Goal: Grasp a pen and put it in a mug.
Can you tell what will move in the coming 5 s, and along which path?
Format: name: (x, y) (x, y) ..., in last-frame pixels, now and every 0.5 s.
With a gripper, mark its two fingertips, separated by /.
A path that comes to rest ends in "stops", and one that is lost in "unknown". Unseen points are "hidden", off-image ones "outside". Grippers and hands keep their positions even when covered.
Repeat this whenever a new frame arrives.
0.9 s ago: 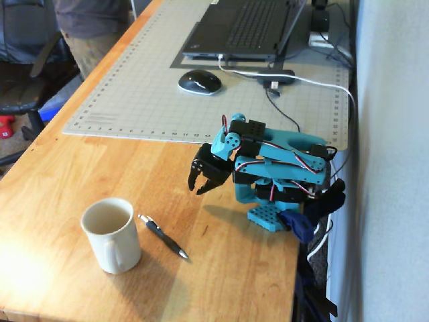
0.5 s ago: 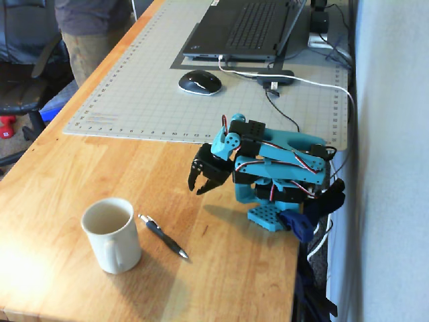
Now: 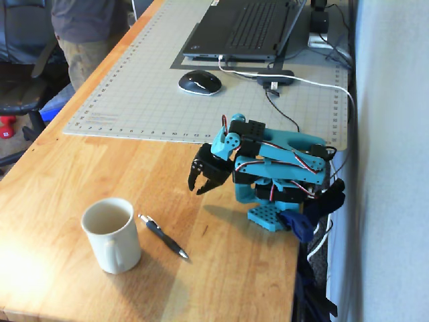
black and blue pen: (164, 237) (164, 237) (164, 237) (164, 237) (164, 237) (164, 237) (164, 237) (164, 237) (163, 237) (173, 233) (180, 224)
gripper: (195, 194)/(192, 192) (196, 195)/(193, 193) (189, 193)/(185, 192) (163, 212)/(159, 212) (165, 222)/(162, 224) (165, 213)/(162, 215) (166, 215)/(162, 218) (173, 220)/(154, 235) (181, 224)/(162, 241) (180, 225)/(169, 235) (180, 224)/(177, 226)

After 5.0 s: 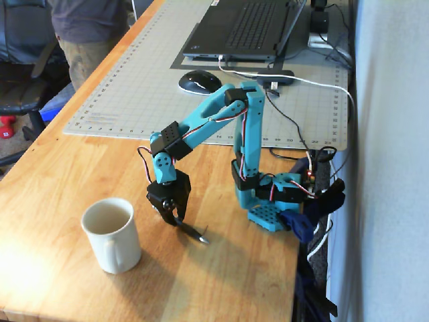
black and blue pen: (180, 224) (138, 190) (107, 154) (86, 154) (91, 195) (99, 221) (100, 229) (102, 233) stops
gripper: (180, 224)/(177, 226) (146, 199)/(143, 200) (105, 151)/(103, 151) (81, 145)/(81, 149) (83, 192)/(84, 196) (98, 219)/(103, 226) (91, 186)/(92, 188) (108, 155)/(108, 155) (135, 150)/(134, 150) (155, 169)/(155, 169) (184, 192)/(184, 192)

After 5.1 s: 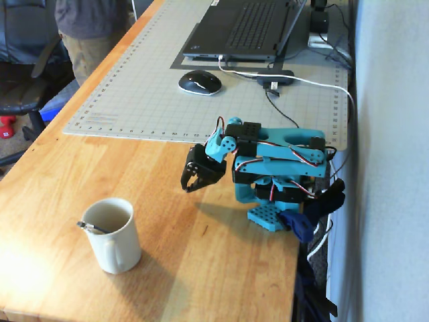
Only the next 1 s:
gripper: (185, 191)/(184, 191) (196, 193)/(196, 193) (196, 193)/(196, 193)

